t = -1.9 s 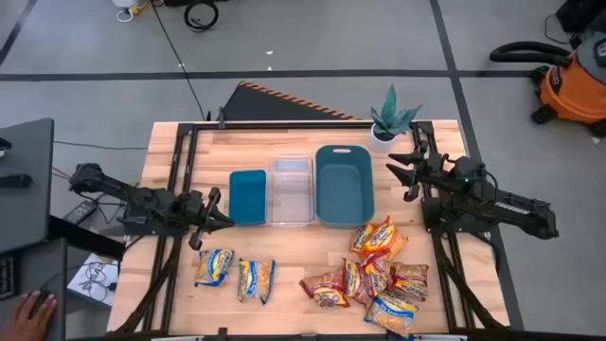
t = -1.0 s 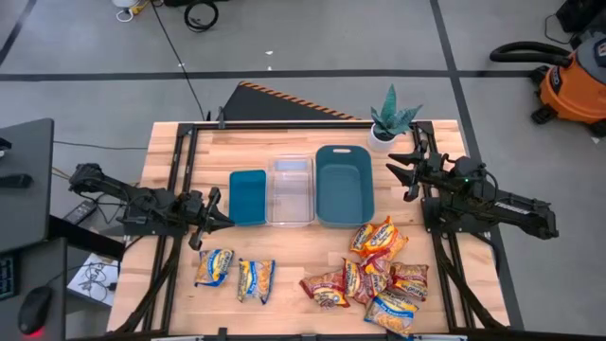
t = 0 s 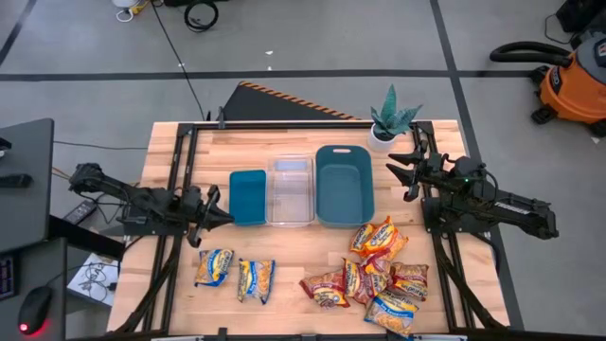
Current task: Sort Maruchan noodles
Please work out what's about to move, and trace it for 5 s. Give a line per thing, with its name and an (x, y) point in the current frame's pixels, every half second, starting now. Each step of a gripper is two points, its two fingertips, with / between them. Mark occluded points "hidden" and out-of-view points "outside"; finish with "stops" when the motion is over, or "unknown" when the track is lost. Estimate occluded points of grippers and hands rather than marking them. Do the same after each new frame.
robot's left gripper: (235, 218)/(234, 220) (230, 231)/(229, 232) (219, 252)/(219, 252) (213, 267)/(214, 269) (194, 281)/(196, 285) (186, 283)/(192, 292) (183, 286)/(191, 295) (206, 286)/(213, 295) (241, 284)/(243, 295) (234, 291)/(237, 303) (233, 291)/(239, 301)

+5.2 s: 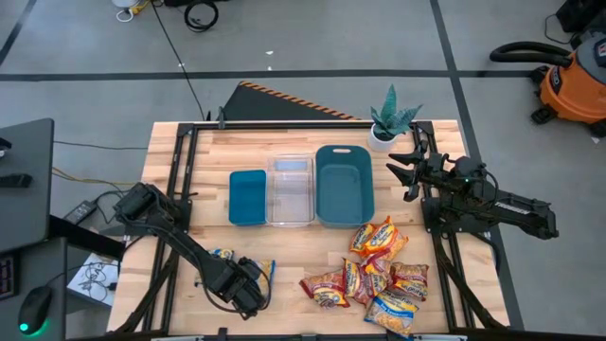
blue and yellow noodle packet: (257, 280) (258, 280) (262, 276) (273, 252) (287, 205) (291, 189) (291, 200) (291, 204) stops
robot's left gripper: (235, 290)/(241, 300) (236, 289)/(240, 296) (239, 284)/(239, 285) (250, 254)/(250, 254) (273, 193)/(273, 193) (283, 183)/(283, 183) (287, 200)/(287, 203) (261, 214)/(262, 224) (203, 272)/(207, 279) (189, 279)/(196, 284) (188, 284)/(195, 290)

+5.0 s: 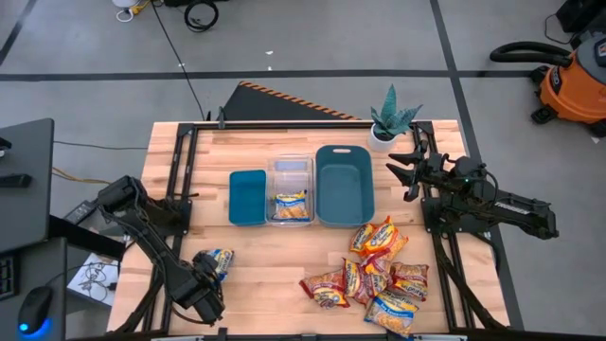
blue and yellow noodle packet: (214, 267) (214, 266) (213, 265) (224, 261) (255, 216) (289, 186) (291, 170) (285, 177) (288, 184) stops
robot's left gripper: (188, 284)/(195, 290) (189, 279)/(196, 284) (188, 276)/(189, 276) (215, 265)/(215, 265) (257, 212)/(257, 212) (284, 172)/(284, 172) (288, 156)/(288, 156) (282, 171)/(283, 172) (291, 174)/(291, 174) (281, 190)/(283, 193) (293, 183)/(295, 189)

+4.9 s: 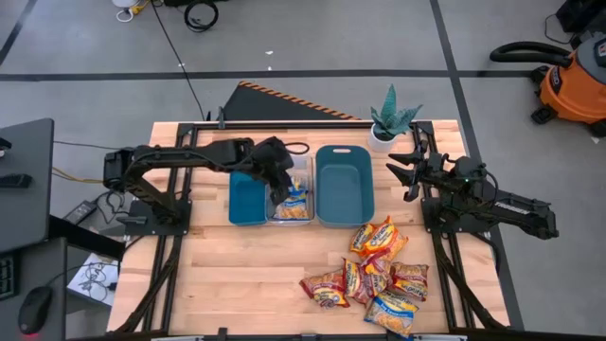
dark red noodle packet: (326, 289) (326, 289) (326, 289) (326, 289) (326, 289) (326, 289) (326, 288) (325, 283) (334, 267) (349, 242) (350, 213)
robot's left gripper: (290, 180)/(292, 186) (311, 220)/(312, 227) (306, 268)/(305, 275) (310, 281)/(310, 289) (320, 286)/(320, 299) (318, 284)/(319, 296) (319, 286)/(319, 294) (318, 281)/(318, 283) (320, 261)/(320, 262) (340, 230)/(340, 232) (341, 205)/(342, 206)

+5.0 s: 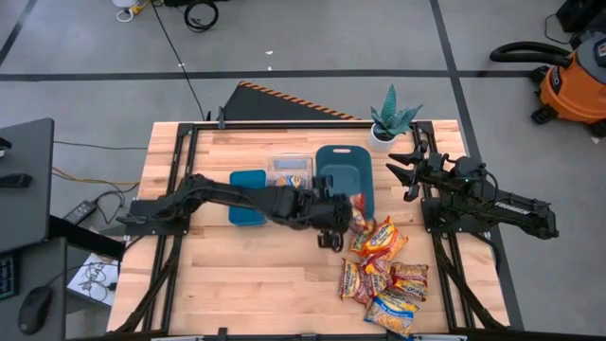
dark red noodle packet: (350, 213) hidden (333, 191) (333, 191) (333, 191) (333, 191) (333, 191) (333, 191) hidden hidden hidden
dark red noodle packet: (376, 273) (376, 273) (376, 273) (375, 272) (374, 272) (370, 261) (359, 234) (349, 208) (344, 200) stops
robot's left gripper: (341, 205)/(342, 206) (339, 177)/(341, 185) (364, 236)/(363, 250) (370, 257)/(369, 271) (367, 264)/(366, 270) (376, 254)/(376, 255) (364, 184)/(364, 185) (353, 184)/(353, 185) (351, 190)/(351, 191) (341, 192)/(342, 197) (335, 187)/(337, 195)

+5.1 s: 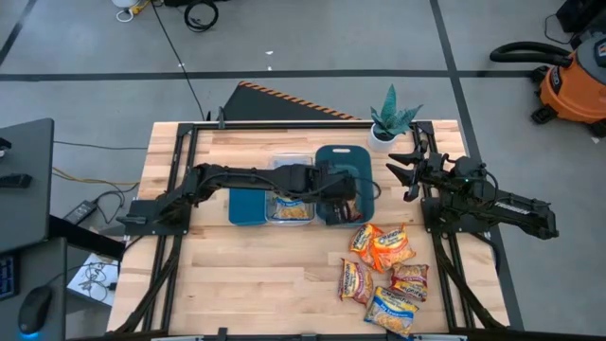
dark red noodle packet: (356, 282) (356, 282) (356, 282) (356, 282) (356, 282) (356, 282) (356, 283) (356, 284) (358, 283) (347, 264) (341, 246)
robot's left gripper: (341, 188)/(343, 197) (361, 236)/(361, 246) (346, 250)/(345, 259) (345, 250)/(344, 259) (341, 254)/(341, 263) (344, 257)/(344, 265) (338, 251)/(337, 259) (344, 253)/(340, 259) (348, 257)/(345, 263) (347, 255)/(346, 255) (349, 220)/(349, 220)

